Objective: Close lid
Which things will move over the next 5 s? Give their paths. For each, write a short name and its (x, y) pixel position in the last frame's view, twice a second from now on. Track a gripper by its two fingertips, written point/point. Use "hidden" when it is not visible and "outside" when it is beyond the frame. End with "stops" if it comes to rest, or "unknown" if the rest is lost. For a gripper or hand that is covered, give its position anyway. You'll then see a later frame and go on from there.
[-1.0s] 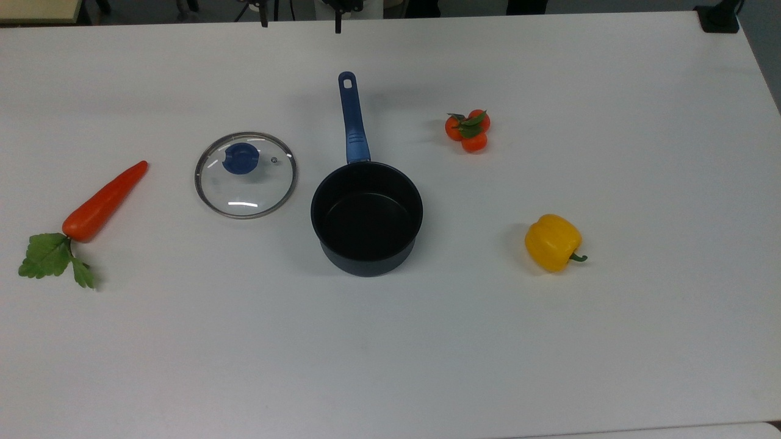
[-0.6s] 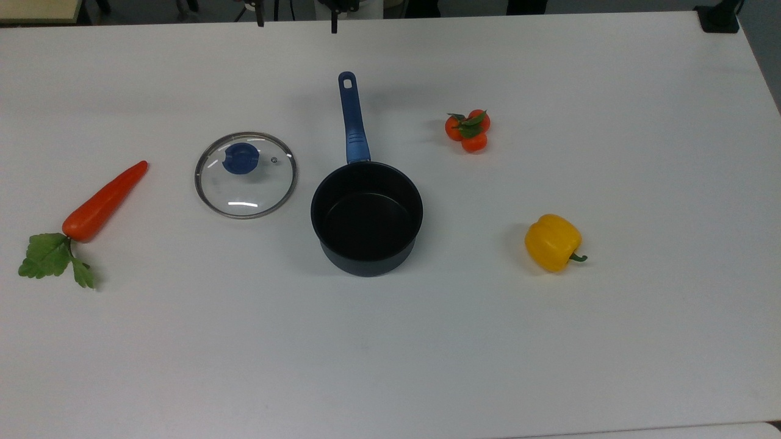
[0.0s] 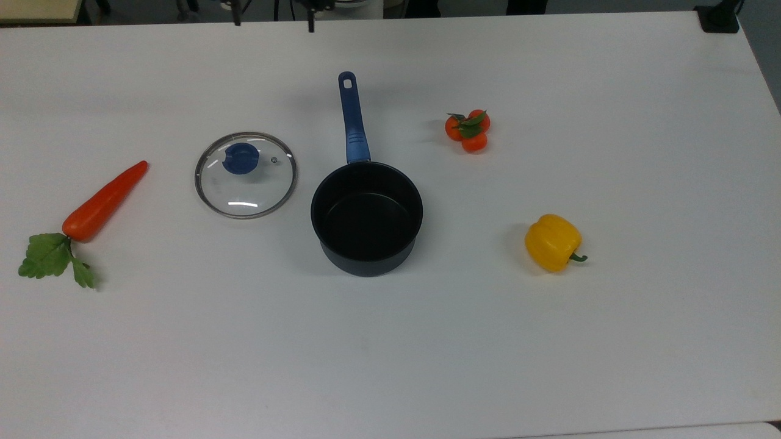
gripper: (240, 20)/(307, 26) (184, 64)/(249, 66) (194, 118)/(253, 118) (205, 147)/(259, 150) (214, 153)/(257, 156) (217, 153)/(255, 157) (215, 152)/(261, 158) (218, 153)/(261, 159) (223, 157)/(259, 162) (220, 157)/(260, 162) (217, 160)/(250, 164)

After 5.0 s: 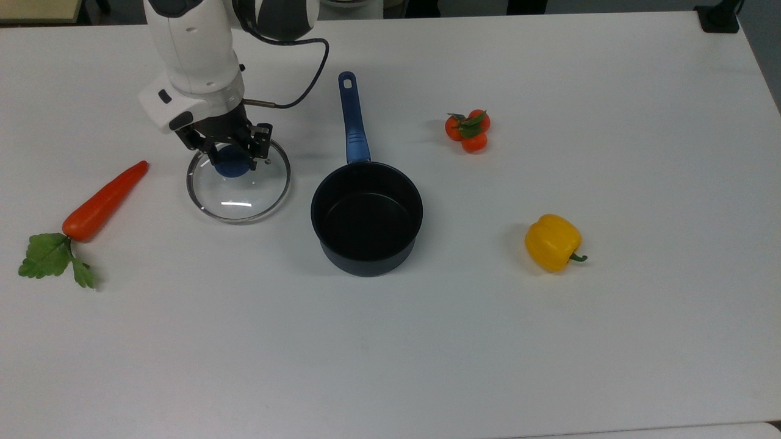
glass lid with blue knob: (238, 177) (224, 157) (286, 153) (357, 176) (362, 205) (368, 209) stops
gripper: (217, 160)/(251, 164) (198, 139)/(236, 144) (258, 133)/(300, 133) (337, 156)/(377, 151) (342, 193)/(381, 188) (350, 195)/(388, 190) (348, 199)/(386, 194) (350, 198)/(388, 194) (345, 196)/(397, 191) (319, 146)/(383, 144) (247, 25)/(315, 33)

